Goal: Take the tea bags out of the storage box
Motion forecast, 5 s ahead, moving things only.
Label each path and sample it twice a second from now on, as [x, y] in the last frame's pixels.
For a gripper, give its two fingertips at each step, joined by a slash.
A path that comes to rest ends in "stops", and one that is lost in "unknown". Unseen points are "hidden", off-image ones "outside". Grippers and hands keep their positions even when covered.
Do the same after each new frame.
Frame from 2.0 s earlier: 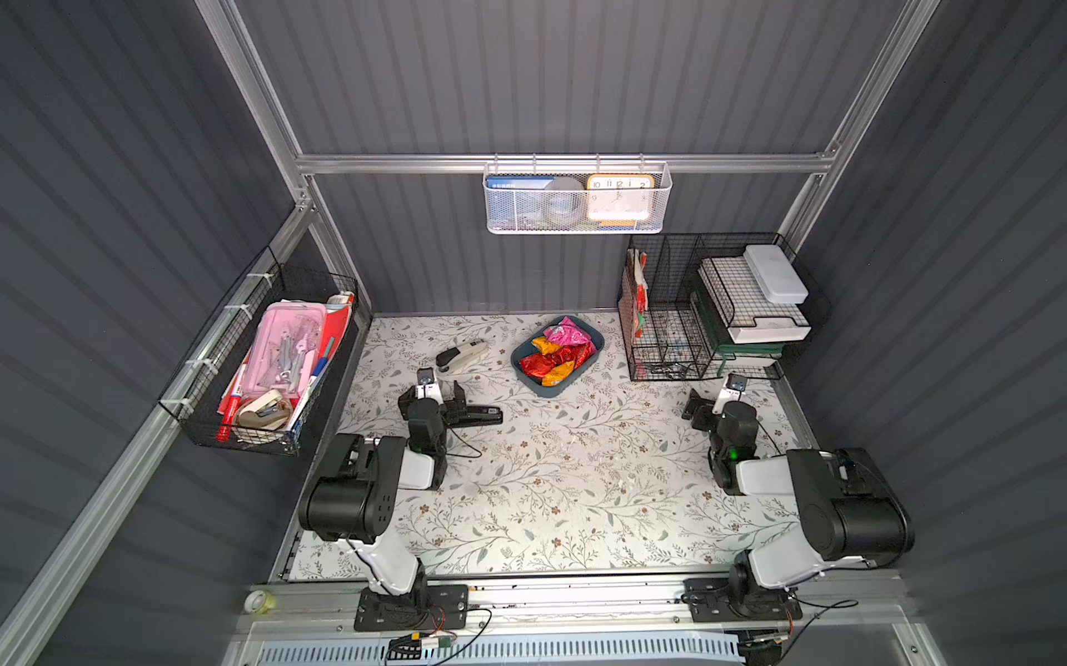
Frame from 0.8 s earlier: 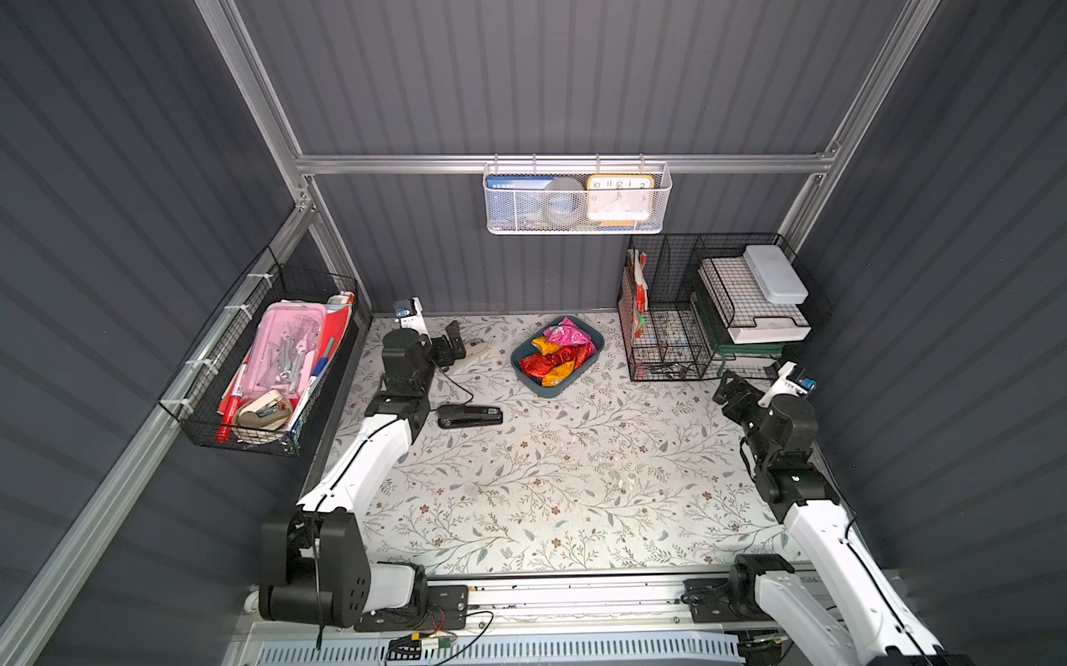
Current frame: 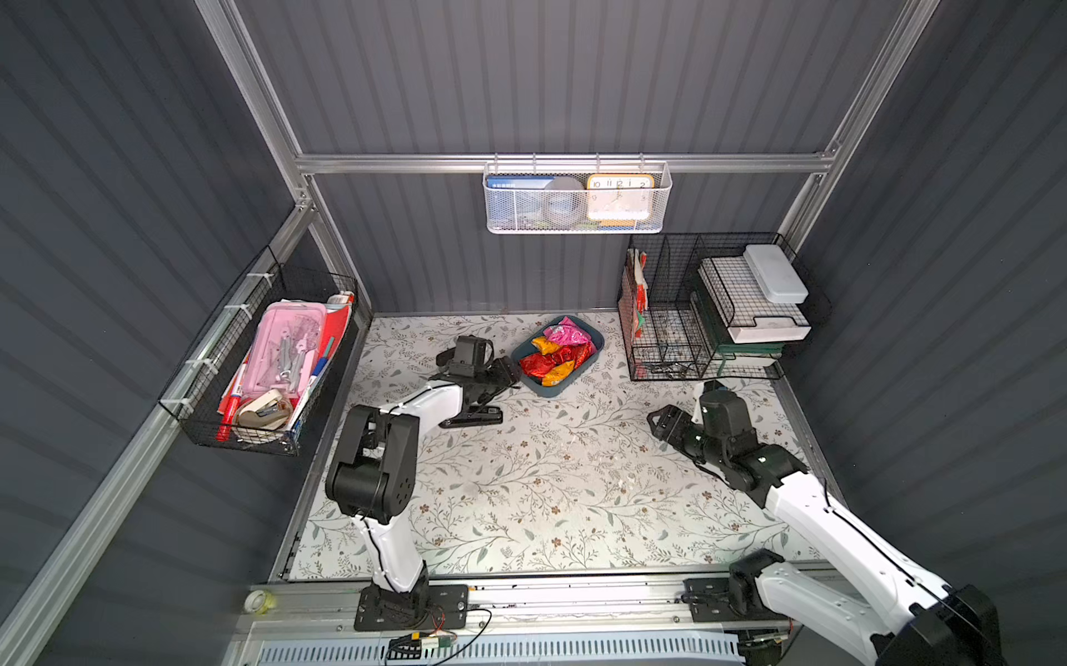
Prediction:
blue storage box: [557, 355] [557, 355] [557, 355] [558, 361] [569, 375] [570, 388] [570, 388] [568, 393] [566, 408] [547, 416] [547, 424]
pink tea bag: [563, 336] [563, 336] [563, 336] [563, 341] [573, 355] [579, 366] [578, 366] [574, 371] [565, 387] [540, 396] [539, 403]
yellow tea bag: [545, 346] [545, 346] [545, 346] [546, 351] [556, 365] [560, 378] [560, 378] [558, 384] [551, 401] [530, 415] [529, 423]
red tea bag: [562, 355] [562, 355] [562, 355] [563, 361] [572, 375] [577, 388] [577, 388] [574, 393] [572, 407] [552, 416] [552, 423]
yellow tea bag: [558, 373] [558, 373] [558, 373] [558, 379] [571, 394] [579, 410] [578, 410] [578, 416] [583, 429] [570, 434] [571, 441]
pink tea bag: [574, 331] [574, 331] [574, 331] [574, 336] [581, 350] [587, 360] [587, 360] [582, 364] [574, 377] [546, 386] [544, 393]
red tea bag: [580, 353] [580, 353] [580, 353] [581, 358] [590, 372] [592, 385] [592, 385] [589, 388] [587, 398] [566, 403] [566, 408]
red tea bag: [533, 363] [533, 363] [533, 363] [535, 369] [546, 384] [549, 398] [548, 398] [546, 405] [545, 425] [530, 440] [531, 449]
red tea bag: [544, 366] [544, 366] [544, 366] [544, 372] [556, 387] [560, 401] [560, 401] [559, 408] [561, 427] [547, 438] [547, 447]
left gripper: [512, 366]/[518, 380] [509, 360]/[514, 370] [518, 362]/[515, 371] [523, 370]/[516, 378] [539, 381]/[532, 391] [537, 389]/[532, 400] [526, 375]/[531, 392] [520, 376]/[526, 393] [515, 373]/[524, 393] [514, 383]/[518, 400] [514, 392]/[517, 408]
right gripper: [652, 431]/[650, 415] [640, 426]/[640, 410] [641, 426]/[641, 410] [625, 414]/[625, 400] [601, 395]/[602, 382] [597, 399]/[602, 389] [598, 403]/[605, 397] [595, 406]/[602, 402] [595, 409]/[602, 412] [581, 405]/[588, 412] [580, 406]/[586, 408]

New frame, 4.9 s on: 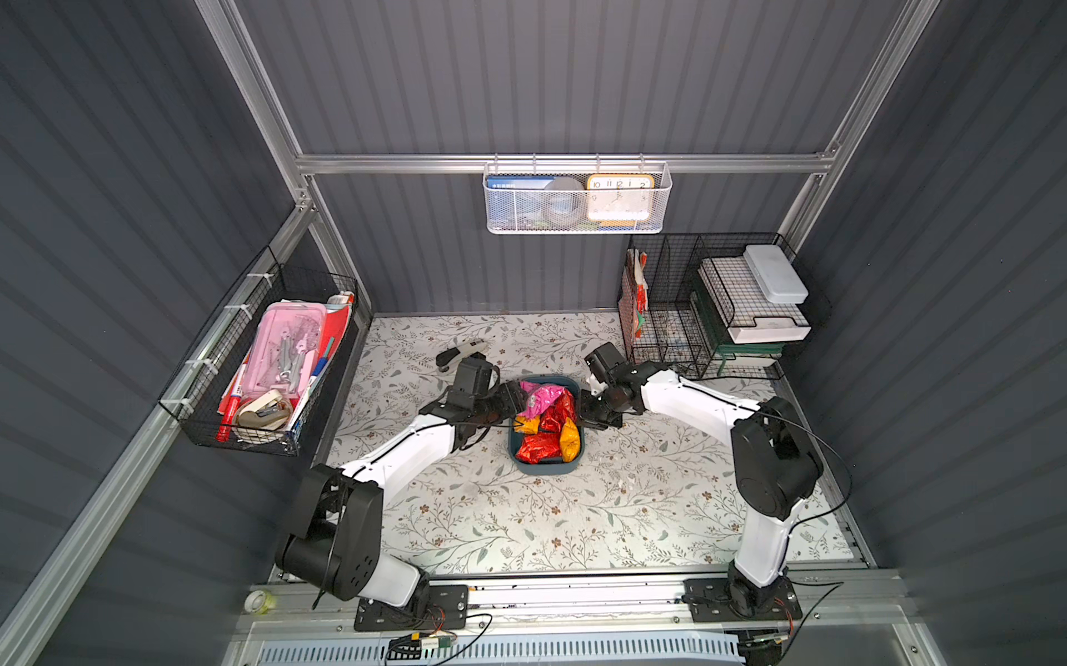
pink tea bag: [539, 403] [539, 405] [537, 406] [537, 408] [537, 408] [537, 408] [551, 411] [611, 432] [618, 455] stops
left gripper: [515, 390]/[518, 406] [510, 400]/[514, 416] [507, 417]/[512, 436] stops
right gripper: [579, 408]/[585, 415] [587, 396]/[589, 383] [546, 409]/[541, 398] [542, 408]/[539, 396] [540, 410]/[537, 400] [544, 410]/[540, 403] [556, 410]/[555, 404] [613, 435]/[613, 428] [618, 456]/[618, 449] [615, 464]/[618, 447] [598, 447]/[600, 424]

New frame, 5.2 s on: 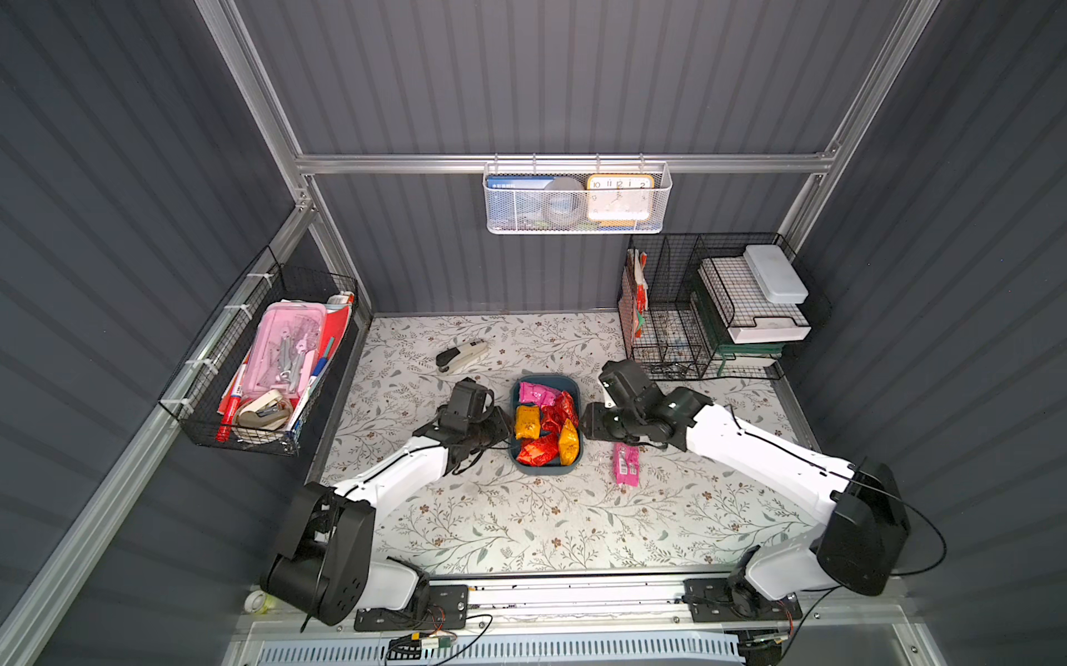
yellow tea bag: [527, 421] [527, 421] [527, 421] [526, 421] [524, 421] [523, 420] [520, 418] [529, 417] [581, 431] [600, 455] [601, 462]
right gripper: [587, 436]/[587, 411] [542, 436]/[540, 414] [530, 429]/[531, 411] [529, 424]/[531, 410] [526, 423]/[527, 413] [527, 421]/[527, 415] [523, 421]/[524, 415] [533, 422]/[534, 416] [585, 437]/[585, 431] [605, 458]/[605, 450] [607, 462]/[609, 449]

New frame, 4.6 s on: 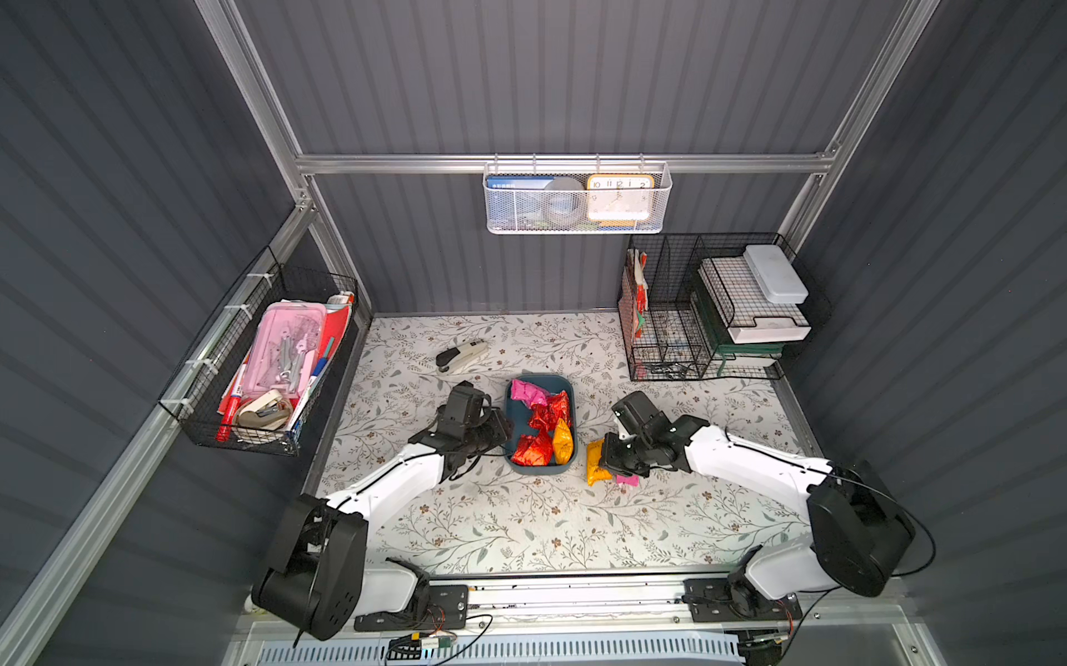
red tea bag: [542, 420] [542, 420] [542, 420] [542, 420] [542, 420] [543, 422] [544, 423] [544, 421] [550, 417] [603, 429] [660, 459]
right gripper: [603, 463]/[603, 455] [608, 462]/[611, 447] [597, 455]/[600, 436] [557, 437]/[556, 420] [536, 425]/[532, 410] [540, 425]/[532, 413] [541, 424]/[533, 416] [539, 420]/[535, 415] [551, 419]/[548, 413] [607, 435]/[606, 429] [660, 463]/[659, 456]

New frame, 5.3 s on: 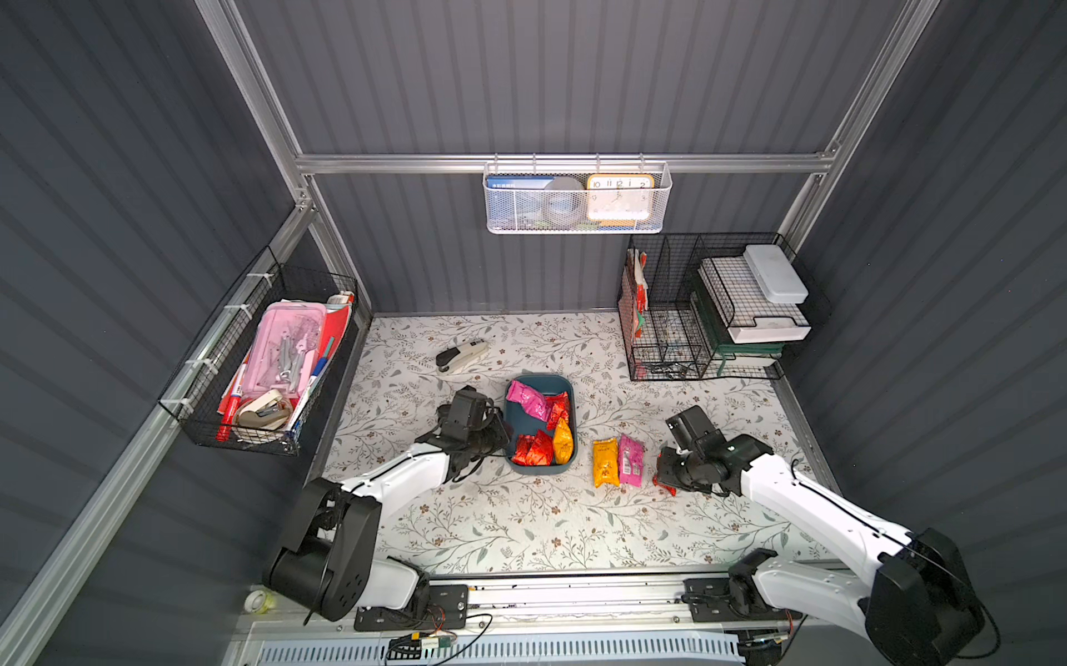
yellow tea bag: [562, 441] [562, 441] [562, 441] [561, 438] [558, 434] [553, 440] [552, 443] [551, 443] [564, 436] [585, 427] [600, 448]
right gripper: [662, 478]/[660, 471] [654, 480]/[655, 461] [614, 445]/[615, 428] [564, 434]/[570, 421] [546, 433]/[562, 430] [542, 434]/[560, 432] [546, 442]/[559, 440] [547, 442]/[555, 440] [562, 435]/[566, 431] [585, 425]/[586, 419] [600, 438]/[600, 431]

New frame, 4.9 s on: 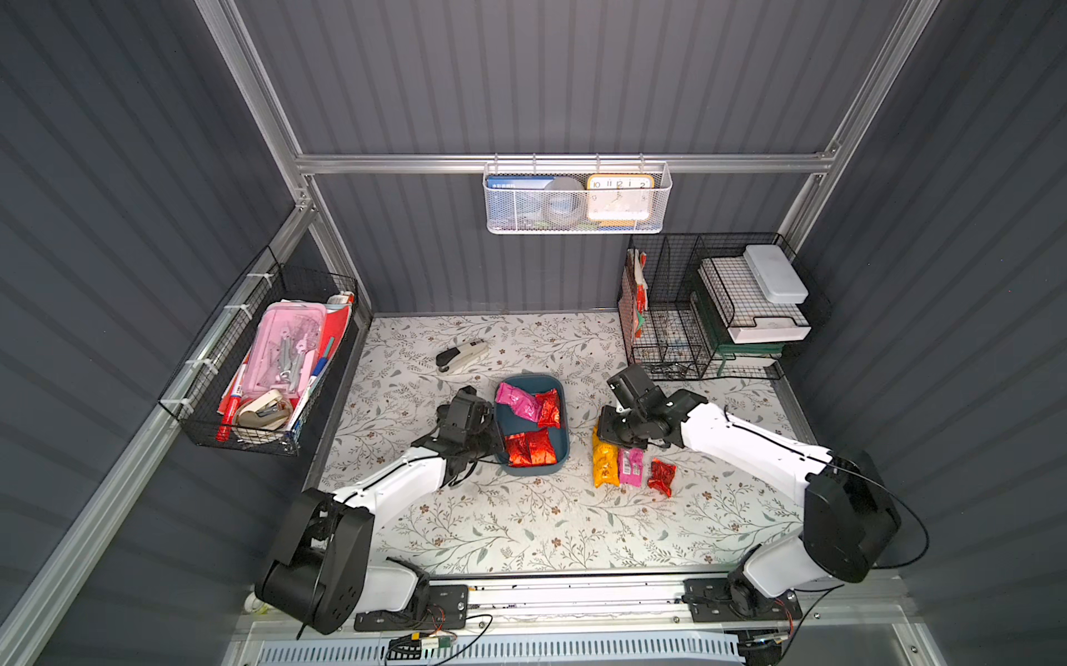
yellow tea bag: [602, 446] [585, 456] stops
right gripper: [602, 436]/[602, 430] [585, 448]/[587, 439] [588, 446]/[591, 433] [560, 426]/[556, 409] [532, 421]/[525, 406] [527, 418]/[518, 405] [525, 416]/[515, 403] [523, 414]/[516, 405] [523, 413]/[518, 406] [526, 411]/[523, 405] [535, 414]/[532, 407]

